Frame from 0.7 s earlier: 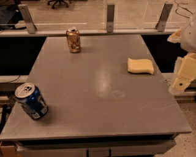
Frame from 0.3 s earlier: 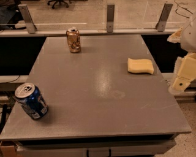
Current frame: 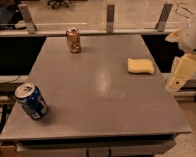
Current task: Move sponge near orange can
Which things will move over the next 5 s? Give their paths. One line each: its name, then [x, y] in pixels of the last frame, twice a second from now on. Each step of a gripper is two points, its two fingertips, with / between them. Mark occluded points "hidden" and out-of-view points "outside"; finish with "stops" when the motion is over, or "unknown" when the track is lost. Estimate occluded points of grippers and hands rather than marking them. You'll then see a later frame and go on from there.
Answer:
yellow sponge: [141, 66] [141, 66] [141, 66] [141, 66] [140, 66] [140, 63] [141, 53] [141, 53] [132, 52] [119, 50] [106, 48]
robot gripper: [169, 90]/[166, 39] [160, 84]/[160, 41] [154, 81]/[156, 44] [148, 78]/[152, 47] [143, 75]/[147, 54] [141, 70]/[143, 57] [143, 59]/[145, 47] [143, 59]/[144, 47] [134, 59]/[135, 47] [120, 56]/[122, 45] [108, 53]/[109, 42]

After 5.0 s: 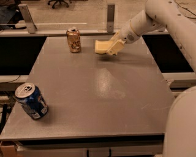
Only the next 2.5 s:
yellow sponge: [106, 48] [98, 47] [94, 46] [93, 45] [93, 49] [93, 49]
robot gripper: [108, 53]/[109, 42] [100, 52]/[101, 41] [95, 51]/[97, 40] [95, 51]/[96, 40] [96, 54]/[102, 35] [109, 53]/[117, 29]

